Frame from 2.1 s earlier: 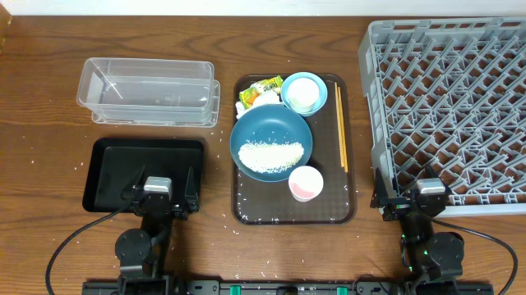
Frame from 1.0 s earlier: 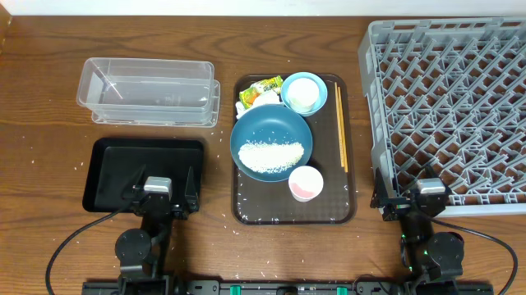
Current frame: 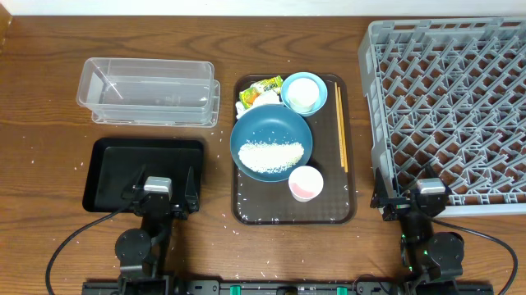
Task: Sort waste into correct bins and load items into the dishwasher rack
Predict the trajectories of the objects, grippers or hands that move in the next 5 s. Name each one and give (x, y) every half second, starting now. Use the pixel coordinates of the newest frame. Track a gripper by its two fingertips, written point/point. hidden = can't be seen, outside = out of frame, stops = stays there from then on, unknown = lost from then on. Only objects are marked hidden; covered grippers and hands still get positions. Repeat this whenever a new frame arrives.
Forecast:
robot's right gripper: (378, 169)/(423, 165) (378, 169)/(423, 165) (378, 169)/(423, 165) (378, 166)/(423, 161) (390, 170)/(428, 151) (349, 97)/(391, 80) (272, 152)/(306, 124) (269, 193)/(292, 169) (277, 189)/(303, 179) (287, 194)/(305, 188) (291, 191)/(301, 188)

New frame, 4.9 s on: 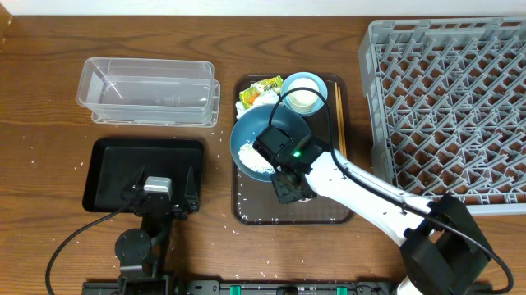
pink cup: (306, 184) (307, 184) (312, 177) (361, 129) hidden (482, 52) (477, 68) (481, 73) stops
robot's right gripper: (290, 192)/(302, 188) (292, 191)/(297, 190) (292, 185)/(292, 185) (341, 127)/(341, 127) (471, 48)/(471, 48) (494, 50)/(494, 50) (482, 68)/(482, 68) (493, 72)/(493, 72) (491, 74)/(491, 74) (486, 71)/(486, 71) (481, 83)/(481, 84)

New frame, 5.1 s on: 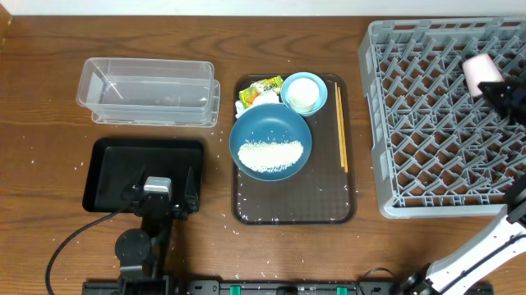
pink cup: (483, 76) (483, 94) (482, 94) (483, 95) (483, 99) stops
robot's right gripper: (482, 85)/(482, 87) (516, 84)/(520, 95) (499, 67)/(501, 69) (475, 74)/(477, 75) (485, 84)/(485, 84) (513, 84)/(515, 85) (440, 45)/(463, 63) (347, 87)/(367, 89) (338, 119)/(348, 119) (333, 125)/(343, 126) (330, 128)/(339, 128)

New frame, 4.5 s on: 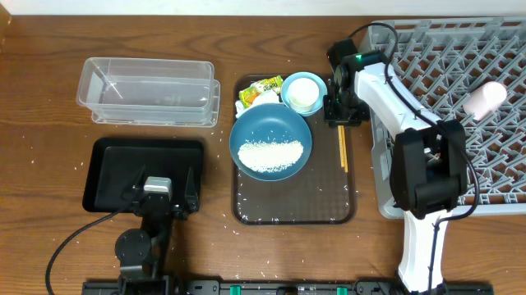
wooden chopstick: (339, 125) (337, 125) (335, 126) (358, 95) (372, 84) (381, 87) hidden hidden hidden hidden hidden
robot's right gripper: (333, 125)/(343, 126) (330, 128)/(339, 128) (334, 128)/(334, 128) (345, 112)/(345, 112) (411, 66)/(411, 66) (394, 72)/(404, 72) (364, 82)/(381, 81) (333, 114)/(349, 112) (331, 132)/(344, 131) stops

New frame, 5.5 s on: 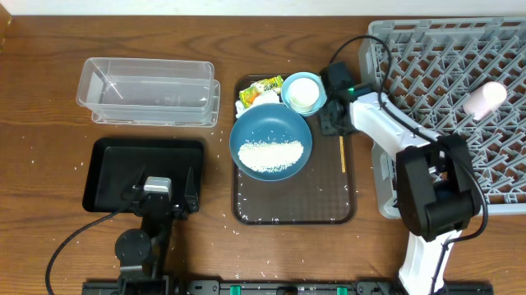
wooden chopstick: (340, 129) (341, 126) (352, 111) (394, 77) hidden hidden hidden hidden hidden hidden hidden
robot's right gripper: (331, 128)/(345, 126) (335, 131)/(338, 131) (353, 109)/(353, 109) (406, 76)/(406, 76) (390, 74)/(406, 74) (369, 74)/(387, 75) (302, 87)/(326, 80) (285, 96)/(298, 91) (285, 101)/(292, 99) (287, 100)/(292, 98) (291, 102)/(292, 102)

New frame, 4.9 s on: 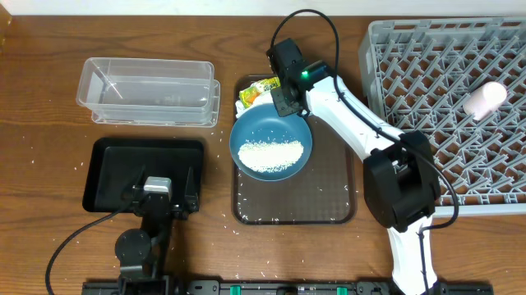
white cup: hidden hidden hidden (450, 60) (427, 79) (434, 75) (426, 77) (423, 82) (432, 84) (436, 97) (438, 102)
robot's right gripper: (290, 102)/(292, 101) (293, 98)/(293, 98) (401, 40)/(401, 40) (446, 54)/(446, 54) (429, 70)/(429, 70) (437, 68)/(437, 68) (431, 71)/(431, 71) (431, 77)/(431, 77) (441, 81)/(442, 82) (463, 105)/(467, 111) (486, 90)/(492, 96)

